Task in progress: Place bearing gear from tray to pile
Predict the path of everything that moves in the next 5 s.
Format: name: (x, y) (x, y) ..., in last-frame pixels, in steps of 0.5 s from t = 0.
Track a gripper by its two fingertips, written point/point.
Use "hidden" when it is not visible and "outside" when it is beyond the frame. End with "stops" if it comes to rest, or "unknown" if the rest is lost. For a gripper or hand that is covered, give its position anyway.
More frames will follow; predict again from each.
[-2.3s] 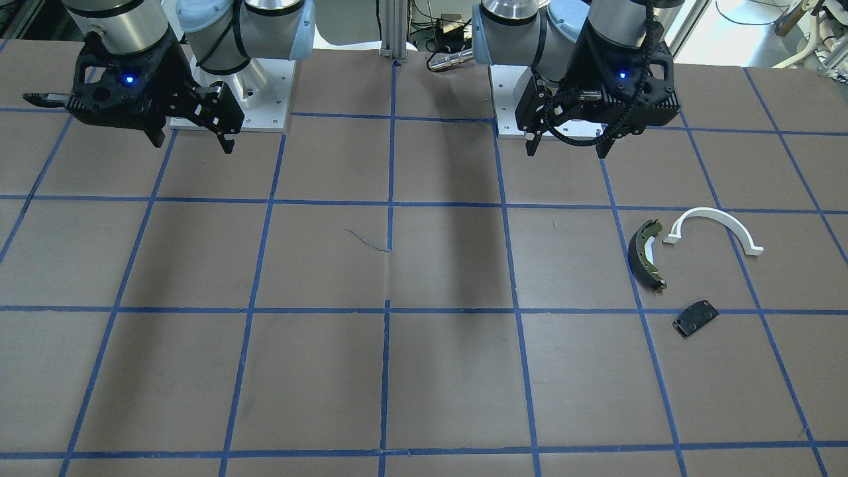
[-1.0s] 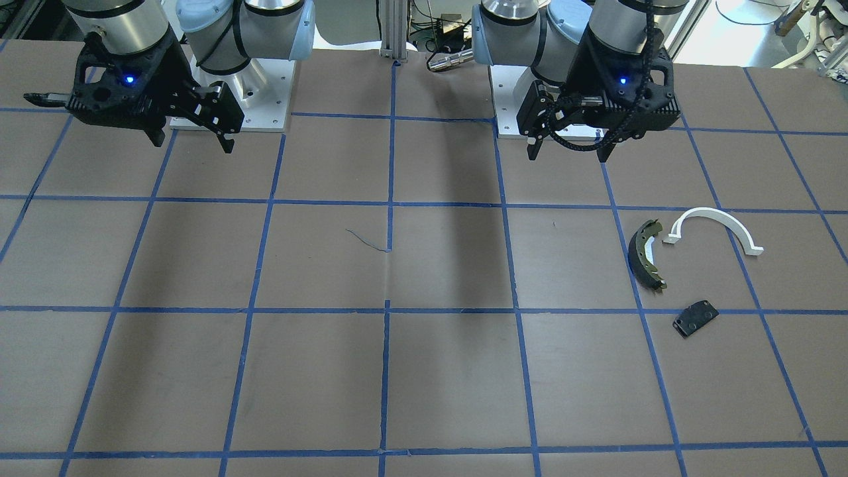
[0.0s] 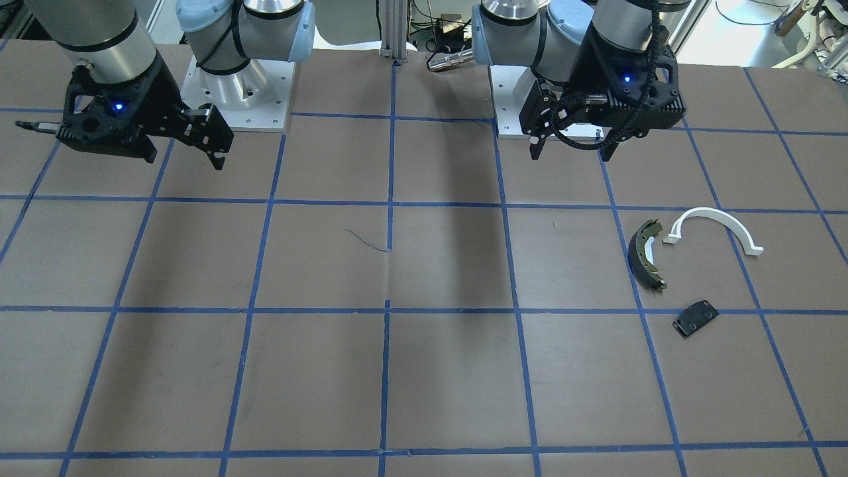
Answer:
robot's right gripper: (215, 165)/(153, 159) (143, 181)/(77, 178) (32, 205)/outside outside outside outside outside outside outside outside outside

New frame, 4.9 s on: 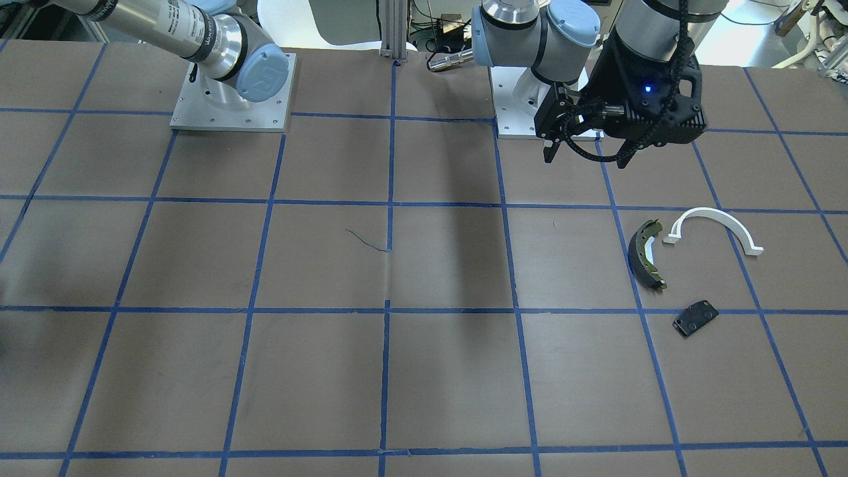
robot's left gripper: (615, 163)/(550, 158) (615, 163)/(549, 158) (615, 163)/(550, 158) (616, 162)/(550, 157) (615, 162)/(550, 157) (616, 162)/(550, 157) (617, 162)/(552, 157) (618, 162)/(551, 157) (613, 170)/(548, 164) (582, 218)/(527, 215) (529, 258)/(482, 257)
robot's right gripper: outside outside outside outside (155, 327)/(140, 331) (311, 307)/(298, 308) (388, 281)/(375, 282) (414, 265)/(402, 266) (427, 261)/(402, 263) (385, 285)/(344, 287) (230, 294)/(183, 296)

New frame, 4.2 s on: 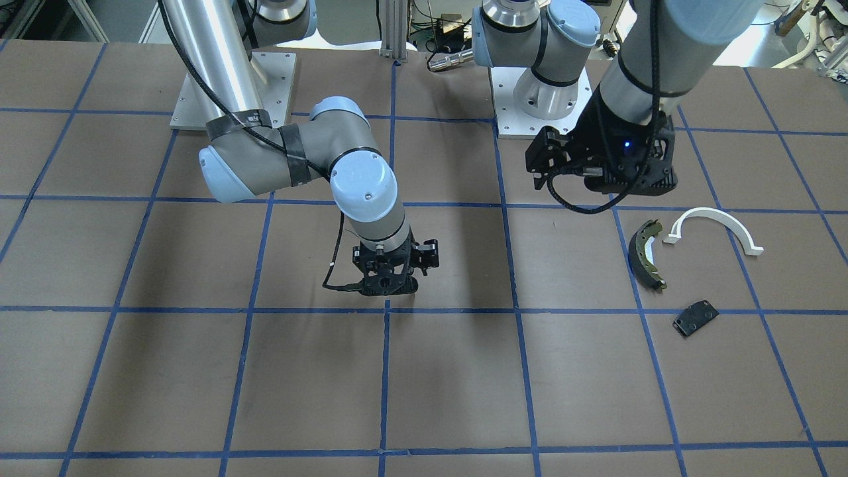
robot's left gripper: (600, 187)/(540, 183) (561, 246)/(511, 245) (491, 258)/(445, 259) (439, 262)/(395, 263) (432, 265)/(390, 266) (417, 270)/(402, 270) (422, 276)/(410, 277) (494, 274)/(481, 275) (591, 259)/(578, 258) (679, 250)/(667, 248) (710, 250)/(697, 248)
robot's right gripper: (423, 267)/(387, 270) (321, 293)/(278, 294) (140, 288)/(91, 292) (17, 261)/outside outside outside outside outside outside outside (81, 286)/(69, 286)

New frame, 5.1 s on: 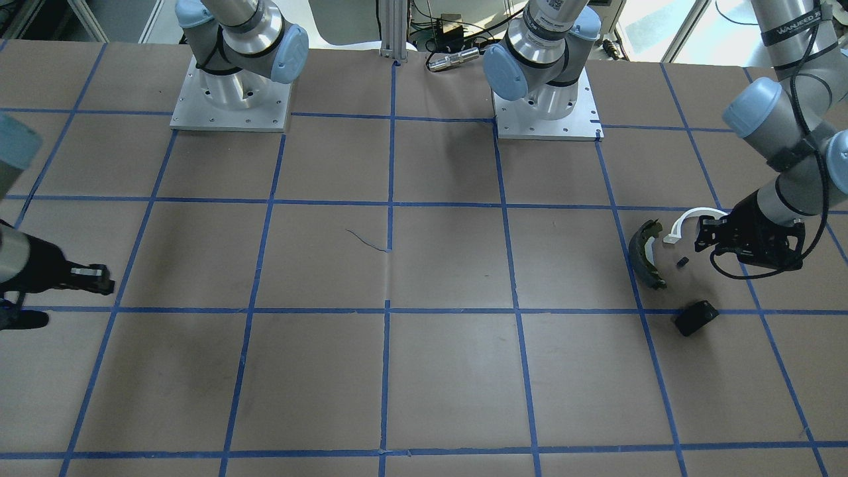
robot's left gripper: (712, 250)/(696, 248) (726, 251)/(682, 243) (683, 249)/(635, 241) (643, 235)/(591, 233) (599, 196)/(540, 197) (576, 173)/(515, 173) (523, 217)/(468, 217) (460, 237)/(413, 240) (448, 252)/(406, 255) (438, 259)/(410, 261) (432, 263)/(420, 263)
robot's right gripper: (102, 286)/(90, 286) (269, 283)/(257, 281) (383, 258)/(372, 255) (427, 257)/(413, 254) (424, 271)/(381, 261) (354, 273)/(306, 264) (254, 220)/(201, 212) (223, 163)/(163, 154) (218, 159)/(157, 150) (209, 160)/(146, 148) (206, 161)/(143, 150)

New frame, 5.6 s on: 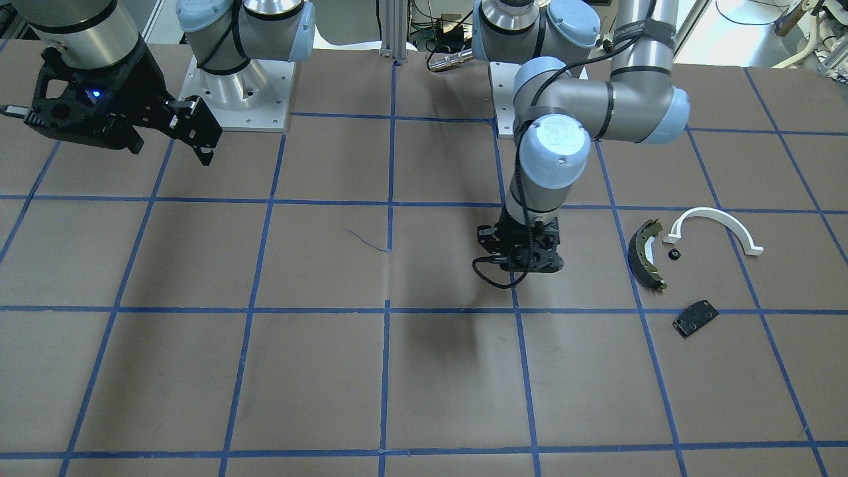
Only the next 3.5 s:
robot's left gripper: (523, 256)/(511, 256) (631, 237)/(619, 235) (694, 239)/(682, 237) (707, 244)/(696, 242) (717, 245)/(688, 240) (729, 235)/(682, 226) (688, 189)/(632, 183) (608, 130)/(547, 125)

